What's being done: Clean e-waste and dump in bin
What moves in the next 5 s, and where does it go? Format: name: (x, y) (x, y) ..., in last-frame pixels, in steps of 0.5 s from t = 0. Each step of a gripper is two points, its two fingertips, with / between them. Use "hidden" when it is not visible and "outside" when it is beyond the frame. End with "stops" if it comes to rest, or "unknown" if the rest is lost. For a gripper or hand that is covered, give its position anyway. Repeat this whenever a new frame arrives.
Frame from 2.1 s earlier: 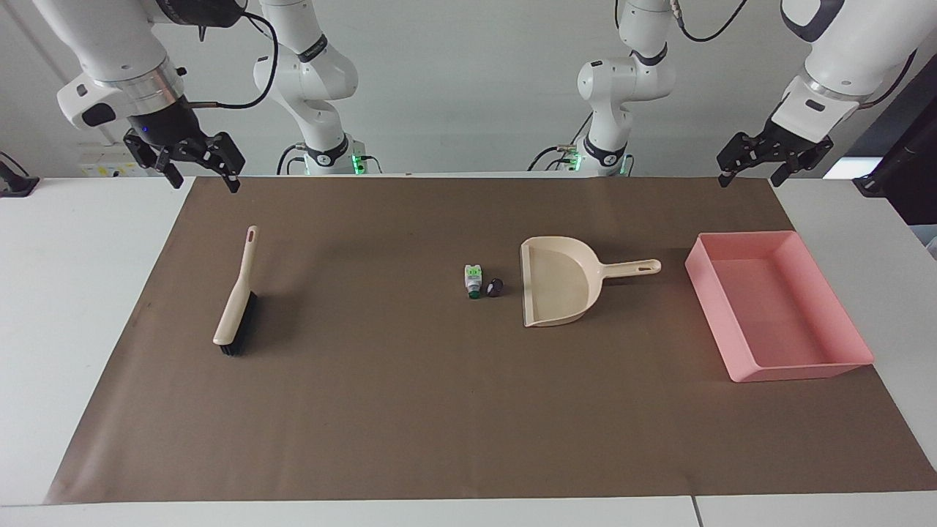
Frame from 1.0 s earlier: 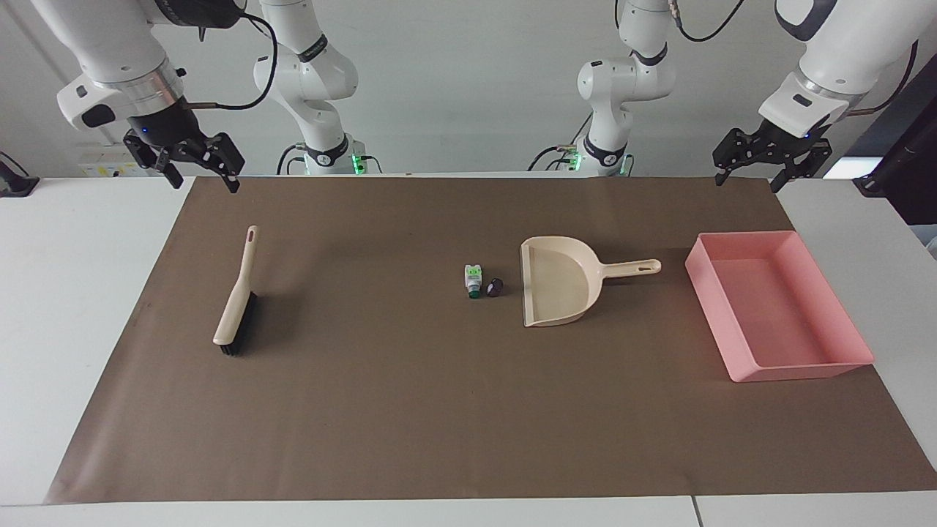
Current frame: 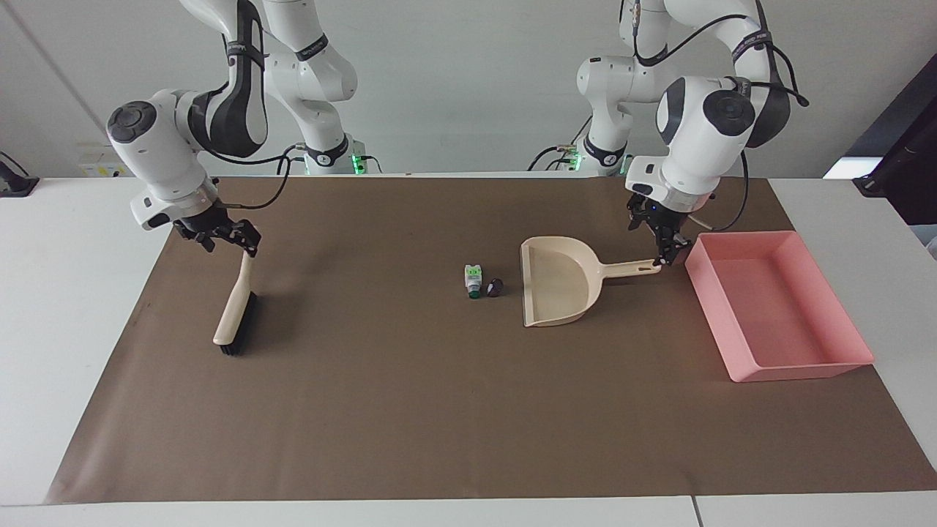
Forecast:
beige hand brush: (237, 302) (237, 302) (237, 302) (237, 302) (237, 302) (237, 300) (273, 296) (329, 287) (385, 272) (424, 261) (453, 263)
beige dustpan: (568, 278) (568, 278) (568, 278) (568, 278) (568, 278) (568, 278) (567, 281) (561, 281) (549, 273) stops
robot's left gripper: (636, 229)/(660, 261) (614, 250)/(625, 281) (617, 248)/(621, 281) (619, 250)/(628, 283) (606, 251)/(616, 283) (605, 255)/(616, 285) (608, 266)/(616, 286) (607, 271)/(611, 282) (591, 259)/(594, 271) stops
robot's right gripper: (212, 249)/(251, 254) (222, 255)/(260, 258) (230, 255)/(266, 258) (233, 257)/(265, 259) (239, 259)/(260, 261) (247, 259)/(257, 259) (278, 250)/(289, 251) (327, 244)/(338, 245) (380, 230)/(391, 230) (410, 223)/(421, 221) (433, 228)/(443, 226)

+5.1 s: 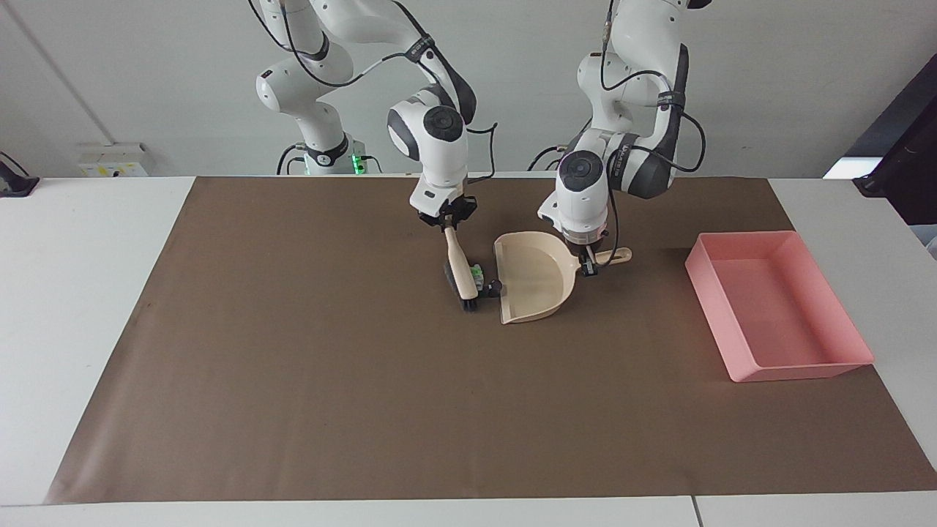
beige hand brush: (460, 265) (506, 266) (515, 253) (497, 230) (377, 248) (270, 277) (239, 290) stops
beige dustpan: (542, 272) (542, 272) (545, 274) (561, 278) (586, 271) (663, 257) (767, 248) (807, 262) (814, 256) (830, 228) (739, 231)
green and white push-button switch: (476, 280) (532, 275) (539, 275) (555, 278) (580, 273) (657, 258) (760, 248) (794, 261) (751, 272) hidden hidden
dark cylindrical capacitor: (495, 287) (522, 306) (544, 299) (555, 307) (590, 300) (679, 282) (779, 274) (769, 305) hidden hidden hidden
robot's left gripper: (585, 261)/(588, 272) (584, 260)/(587, 272) (588, 261)/(590, 273) (606, 269)/(608, 280) (627, 264)/(630, 276) (713, 242)/(720, 254) (838, 218)/(848, 231) (870, 229)/(880, 242) (877, 222)/(886, 236) (897, 185)/(908, 199) (802, 203)/(810, 216)
robot's right gripper: (444, 230)/(454, 228) (491, 220)/(501, 218) (504, 217)/(513, 214) (490, 195)/(501, 194) (377, 203)/(389, 204) (269, 228)/(281, 229) (229, 245)/(240, 245) (242, 250)/(253, 249) stops

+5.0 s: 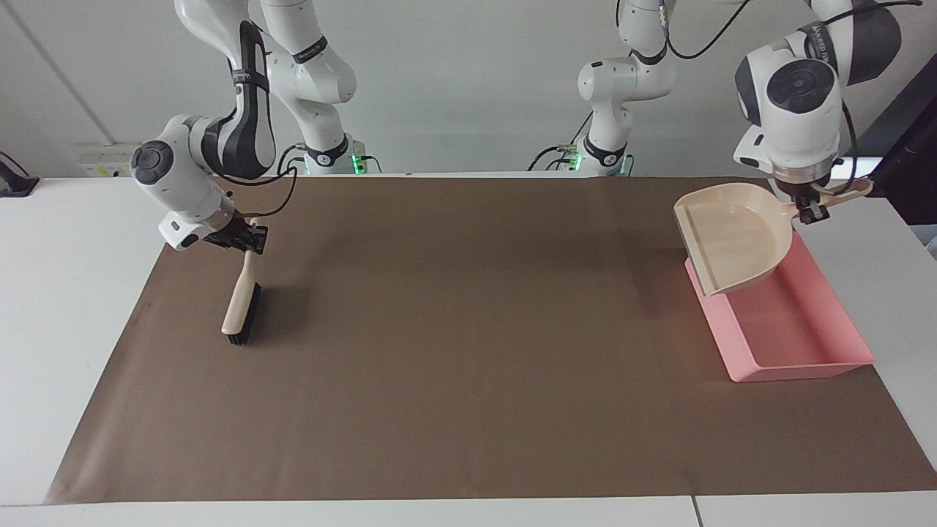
beige dustpan: (739, 231) (620, 253) (585, 269) (573, 283) stops
robot's left gripper: (803, 202)/(811, 216) (661, 240)/(663, 254) (628, 265)/(629, 278) (619, 272)/(622, 285) (618, 273)/(622, 285) (614, 273)/(617, 286) (617, 262)/(627, 289) (637, 239)/(670, 262) (658, 250)/(702, 256) (710, 218)/(758, 215) (729, 187)/(776, 182)
robot's right gripper: (249, 252)/(259, 252) (249, 252)/(261, 251) (234, 248)/(272, 246) (227, 251)/(272, 250) (213, 226)/(264, 226) (175, 160)/(229, 166) (167, 163)/(220, 170) (168, 165)/(221, 173) (171, 167)/(226, 174) (172, 182)/(227, 189) (187, 173)/(239, 178)

